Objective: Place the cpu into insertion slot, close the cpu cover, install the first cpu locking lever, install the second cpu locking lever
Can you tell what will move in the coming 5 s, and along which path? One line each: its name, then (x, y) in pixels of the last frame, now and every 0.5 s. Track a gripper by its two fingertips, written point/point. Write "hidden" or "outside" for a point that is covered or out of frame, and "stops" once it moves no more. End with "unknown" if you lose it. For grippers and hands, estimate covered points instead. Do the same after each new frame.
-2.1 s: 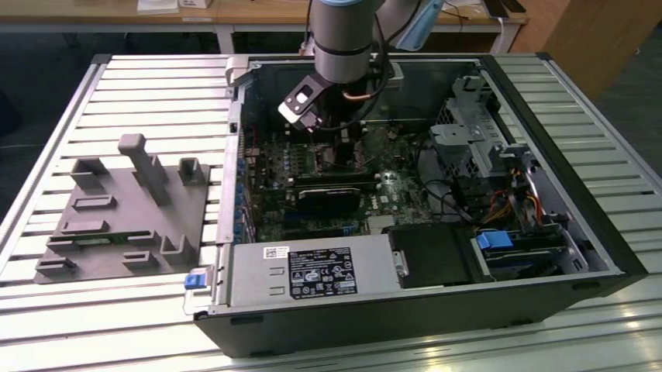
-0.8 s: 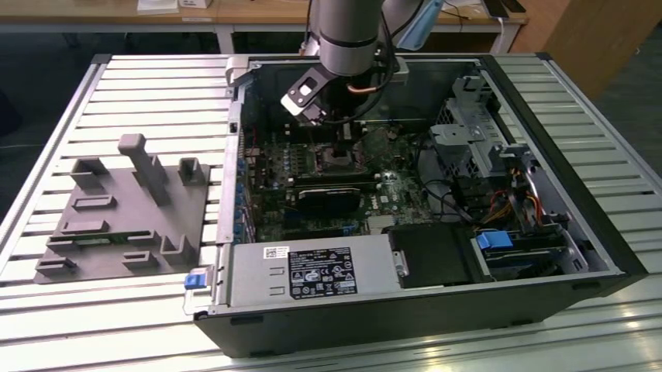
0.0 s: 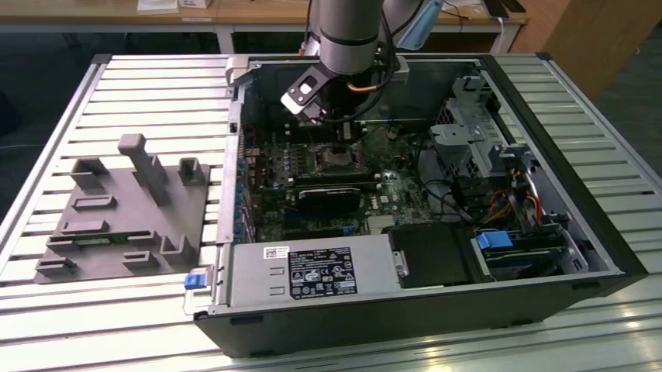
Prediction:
gripper: (339, 157)/(339, 156) (339, 156)/(339, 156) (339, 156)/(339, 156) (339, 156)/(339, 155) (339, 155)/(339, 155) (339, 154)/(339, 154) (339, 151)/(339, 150) (340, 146)/(340, 146) stops

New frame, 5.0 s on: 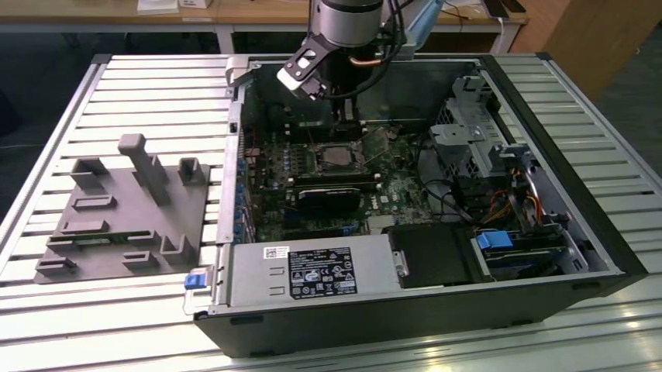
gripper: (339, 143)/(339, 143) (342, 144)/(342, 144) (352, 143)/(352, 143) (355, 141)/(355, 141) (360, 141)/(360, 140) (364, 141)/(364, 140) (367, 141)/(367, 140) (372, 140)/(372, 140) (377, 140)/(377, 140) (380, 139)/(380, 139) (382, 138)/(382, 138)

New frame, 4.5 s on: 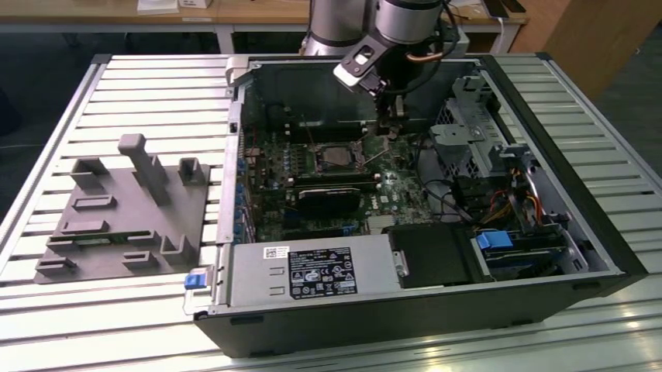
gripper: (380, 139)/(380, 139) (382, 138)/(382, 138) (385, 137)/(385, 137) (386, 137)/(386, 137) (387, 137)/(386, 137) (389, 137)/(388, 137) (392, 137)/(391, 137) stops

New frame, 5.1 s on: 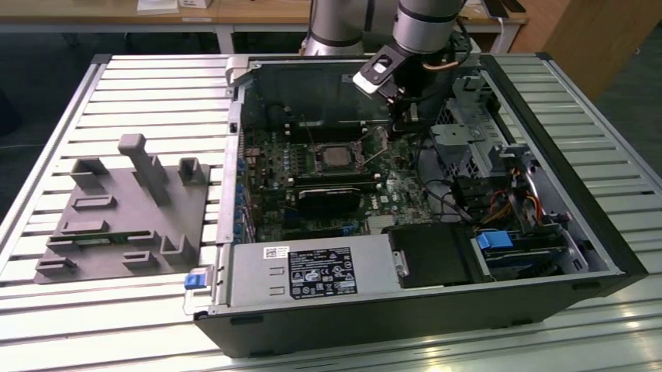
metal CPU locking lever: (375, 156) (373, 154) (370, 152) (367, 149) (363, 149) (361, 149) (357, 149) (355, 150) (352, 152) (350, 154) (348, 157)
gripper: (392, 142)/(392, 142) (386, 142)/(386, 142) (379, 143)/(379, 143) (373, 143)/(373, 143) (368, 144)/(367, 143) (363, 145)/(363, 144) (360, 147)/(360, 147) (353, 150)/(353, 150) (349, 151)/(349, 151) (345, 154)/(345, 154) (330, 156)/(330, 156)

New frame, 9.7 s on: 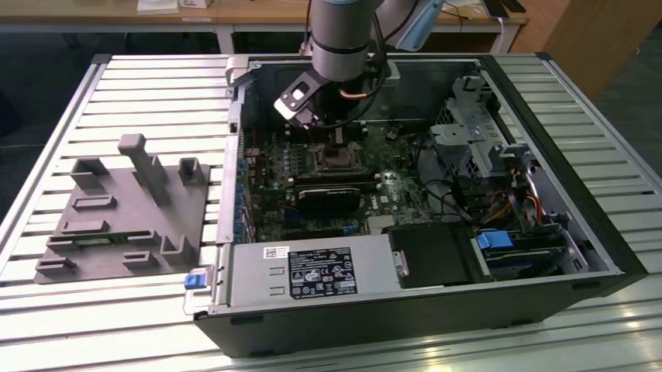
gripper: (332, 159)/(332, 159) (332, 157)/(332, 157) (334, 157)/(334, 157) (336, 157)/(336, 157) (337, 157)/(337, 157) (337, 157)/(337, 157) (338, 157)/(338, 157) (338, 155)/(338, 155) (338, 150)/(338, 150) (339, 142)/(339, 141) (340, 135)/(340, 135)

